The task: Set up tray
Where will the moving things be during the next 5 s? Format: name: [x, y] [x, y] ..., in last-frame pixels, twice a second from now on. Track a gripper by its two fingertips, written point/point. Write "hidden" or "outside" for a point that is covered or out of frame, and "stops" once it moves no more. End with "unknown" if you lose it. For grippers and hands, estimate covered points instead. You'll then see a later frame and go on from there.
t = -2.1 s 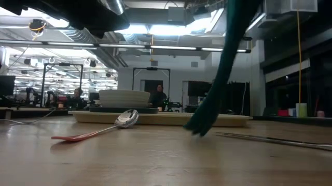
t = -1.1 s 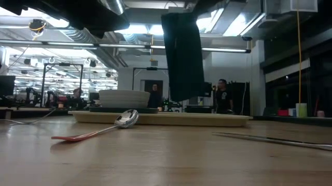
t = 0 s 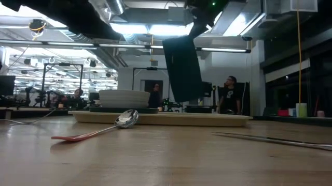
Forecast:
dark green cloth napkin: [183, 69] [183, 74] [185, 88] [188, 98] [191, 104] [194, 108] [196, 111] [196, 112] stops
robot's left gripper: [119, 38]/[119, 38] [114, 43]/[114, 43] [118, 36]/[118, 36] stops
robot's right gripper: [188, 39]/[188, 39] [188, 50]/[188, 50] [187, 63]/[188, 63] [193, 82]/[193, 82] [197, 93]/[197, 94] [201, 102]/[201, 102] [210, 112]/[210, 112] [208, 111]/[208, 111] [212, 113]/[212, 113] [213, 113]/[212, 113] [212, 106]/[211, 106]

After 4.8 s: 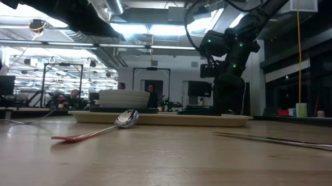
robot's left gripper: [118, 36]/[118, 36] [118, 36]/[118, 36] [118, 36]/[118, 36] [118, 36]/[118, 36] [118, 36]/[118, 36] [118, 36]/[118, 36] [116, 39]/[116, 39] [90, 54]/[90, 54] [50, 61]/[50, 61] [27, 62]/[27, 62] [27, 63]/[27, 63]
robot's right gripper: [214, 112]/[213, 112] [206, 93]/[205, 94] [205, 102]/[205, 102] [210, 113]/[210, 113] [202, 104]/[202, 104] [209, 51]/[209, 51] [218, 57]/[218, 57] [226, 65]/[226, 65] [225, 61]/[225, 61] [224, 50]/[224, 50] [223, 42]/[223, 42]

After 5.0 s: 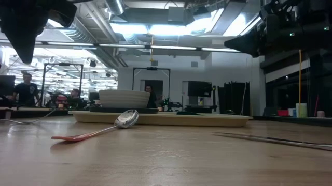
robot's left gripper: [27, 63]/[27, 63] [30, 63]/[30, 63] [32, 63]/[32, 63] [27, 77]/[28, 77] [34, 83]/[29, 85] [56, 88]/[45, 88] [70, 91]/[58, 89] [64, 102]/[52, 101] [57, 109]/[43, 106] [57, 112]/[43, 108] [53, 116]/[39, 113]

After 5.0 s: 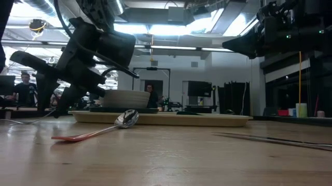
fork with orange handle: [18, 120] [12, 120] [19, 109] [40, 93] [82, 78] [125, 64] [157, 55] [167, 52] stops
robot's left gripper: [53, 116]/[39, 113] [46, 114]/[44, 114] [52, 109]/[52, 109] [80, 73]/[80, 73] [99, 45]/[99, 44] [121, 31]/[121, 30] [141, 30]/[141, 30] [138, 34]/[138, 34] stops
robot's right gripper: [221, 43]/[221, 43] [221, 43]/[221, 43] [221, 43]/[221, 43] [221, 42]/[221, 42] [221, 42]/[221, 42] [221, 39]/[221, 40] [219, 47]/[219, 47] [199, 29]/[199, 29] [173, 28]/[174, 27] [162, 42]/[166, 40] [159, 50]/[163, 48]

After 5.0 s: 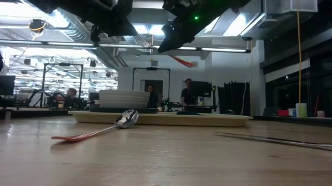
fork with orange handle: [165, 52] [166, 49] [166, 49] [167, 49] [167, 48] [167, 47] [167, 45] [167, 50] [166, 56] [165, 63] [171, 67]
robot's left gripper: [136, 33]/[136, 33] [137, 31]/[137, 31] [137, 31]/[137, 31] [138, 31]/[138, 31] [139, 31]/[140, 30] [139, 30]/[142, 27] [139, 29]/[142, 26] [128, 18]/[129, 16] [113, 38]/[113, 38] [112, 38]/[112, 38] [110, 34]/[110, 34]
robot's right gripper: [159, 50]/[163, 48] [159, 53]/[163, 51] [160, 52]/[162, 51] [161, 52]/[161, 52] [162, 53]/[162, 53] [163, 51]/[163, 51] [160, 49]/[160, 49] [160, 55]/[160, 55] [163, 59]/[163, 59] [159, 62]/[159, 62] [164, 68]/[164, 68]

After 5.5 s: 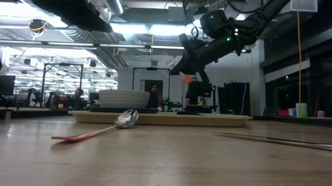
fork with orange handle: [179, 70] [184, 86] [187, 94] [184, 98] [181, 101] [181, 103] [182, 106] [181, 107] [182, 108] [183, 110] [185, 112]
robot's right gripper: [169, 71]/[169, 72] [172, 83]/[172, 83] [179, 94]/[180, 94] [178, 106]/[178, 106] [175, 105]/[175, 106] [176, 108]/[176, 108] [177, 111]/[177, 111] [176, 113]/[176, 113] [175, 112]/[176, 113] [174, 112]/[176, 113] [173, 111]/[177, 114]

